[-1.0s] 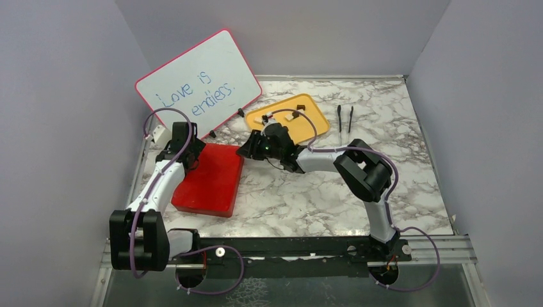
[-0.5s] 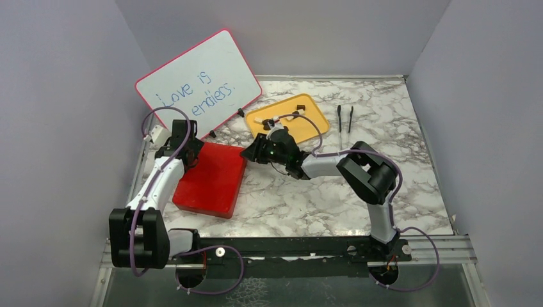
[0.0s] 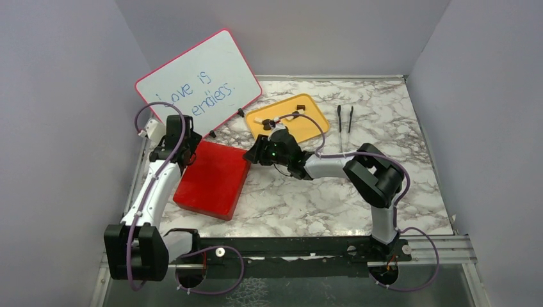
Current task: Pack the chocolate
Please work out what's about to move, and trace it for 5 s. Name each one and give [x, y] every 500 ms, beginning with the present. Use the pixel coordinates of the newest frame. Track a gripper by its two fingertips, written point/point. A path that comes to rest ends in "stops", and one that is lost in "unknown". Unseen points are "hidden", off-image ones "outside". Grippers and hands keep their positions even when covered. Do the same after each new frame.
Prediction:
robot's left gripper: [184, 153]/[193, 138] [192, 157]/[201, 143] [193, 156]/[202, 142] [193, 156]/[202, 141] [194, 156]/[204, 141] [193, 155]/[203, 138] [187, 152]/[195, 135] [188, 154]/[195, 138] [189, 169]/[196, 153] [182, 170]/[187, 153] [181, 191]/[187, 174]
robot's right gripper: [244, 157]/[251, 157] [253, 149]/[257, 149] [242, 144]/[242, 144] [245, 151]/[245, 151] [246, 151]/[246, 151] [243, 151]/[243, 151] [244, 151]/[244, 151] [248, 151]/[248, 151] [243, 154]/[243, 154] [238, 165]/[238, 165] [225, 206]/[225, 206]

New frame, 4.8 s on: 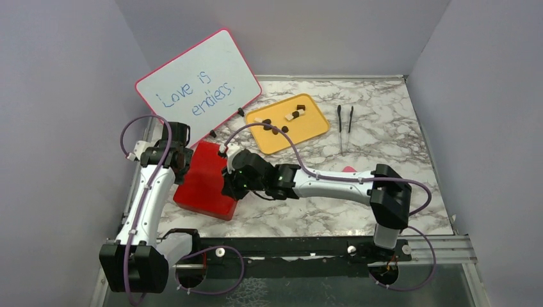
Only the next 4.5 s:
robot's left gripper: [179, 176]/[185, 159] [181, 193]/[187, 175] [174, 181]/[177, 165] [178, 189]/[182, 174] [174, 150]/[184, 136] [189, 136]/[202, 129] [201, 143]/[213, 136] [207, 131]/[228, 123] [245, 147]/[265, 154] [252, 147]/[269, 161]
robot's right gripper: [223, 191]/[223, 191] [227, 207]/[227, 207] [235, 191]/[235, 191] [245, 177]/[245, 177] [264, 175]/[265, 173] [275, 179]/[277, 178] [281, 179]/[282, 178] [271, 191]/[291, 178] [280, 185]/[305, 178] [300, 174]/[325, 171]

